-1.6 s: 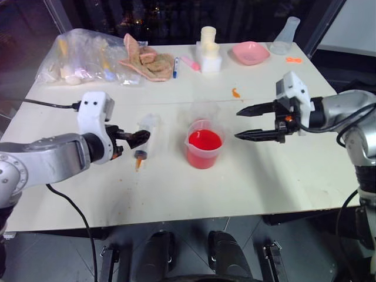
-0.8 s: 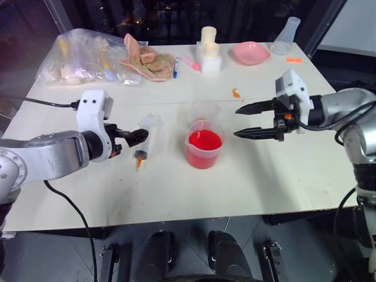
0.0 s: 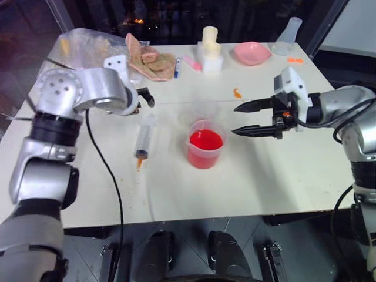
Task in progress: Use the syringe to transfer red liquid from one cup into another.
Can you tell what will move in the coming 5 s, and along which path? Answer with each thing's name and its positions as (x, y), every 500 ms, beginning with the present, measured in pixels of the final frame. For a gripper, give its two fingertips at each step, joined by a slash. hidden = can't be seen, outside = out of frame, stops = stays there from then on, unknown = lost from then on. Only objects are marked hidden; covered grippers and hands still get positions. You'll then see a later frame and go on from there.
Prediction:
clear syringe with orange tip: (144, 139) (144, 139) (144, 139) (144, 125) (151, 98) (185, 48) (215, 106) (216, 118) stops
left gripper: (153, 106)/(133, 105) (155, 119)/(131, 120) (157, 133)/(130, 135) (156, 119)/(134, 121) (161, 87)/(145, 89) (196, 22)/(181, 20) (231, 100)/(216, 88) (232, 114)/(217, 100) (231, 114)/(216, 101) stops
right gripper: (231, 131)/(233, 110) (231, 132)/(233, 110) (231, 132)/(233, 111) (233, 132)/(236, 110) (237, 124)/(241, 103) (247, 93)/(256, 76) (254, 83)/(263, 72) (241, 102)/(245, 90) (230, 99)/(236, 90) (220, 97)/(226, 91) (211, 93)/(218, 90)

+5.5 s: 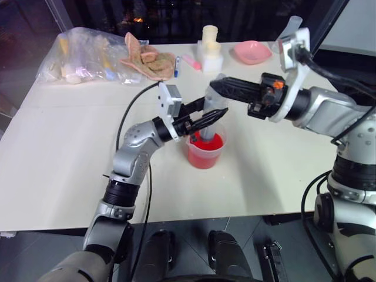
clear syringe with orange tip: (213, 111) (214, 110) (214, 103) (212, 81) (213, 67) (213, 74) (211, 80) (210, 81) (209, 82) (210, 85) (210, 87)
left gripper: (229, 109)/(213, 97) (229, 108)/(213, 97) (229, 102)/(213, 93) (226, 76)/(208, 70) (228, 63)/(209, 55) (226, 70)/(209, 63) (224, 77)/(207, 69) (223, 77)/(206, 70) (221, 78)/(204, 71) stops
right gripper: (210, 83)/(217, 80) (210, 82)/(218, 77) (221, 80)/(228, 72) (255, 78)/(260, 67) (237, 82)/(244, 70) (223, 68)/(230, 58) (211, 49)/(218, 44) (209, 52)/(214, 50) (206, 56)/(211, 54) (207, 62)/(212, 59) (207, 66)/(213, 63)

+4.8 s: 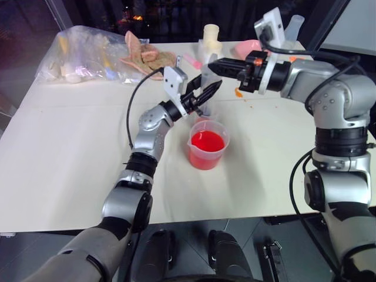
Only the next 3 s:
clear syringe with orange tip: (210, 87) (210, 87) (206, 73) (203, 60) (173, 74) (158, 120) (149, 148)
left gripper: (222, 80)/(206, 73) (222, 80)/(206, 73) (219, 64)/(201, 59) (216, 48)/(196, 45) (183, 61)/(165, 59) (170, 110)/(152, 110) (166, 140)/(141, 139)
right gripper: (207, 66)/(213, 63) (207, 66)/(213, 63) (233, 60)/(241, 56) (258, 53)/(270, 49) (249, 88)/(259, 78) (241, 114)/(247, 98) (236, 130)/(240, 110)

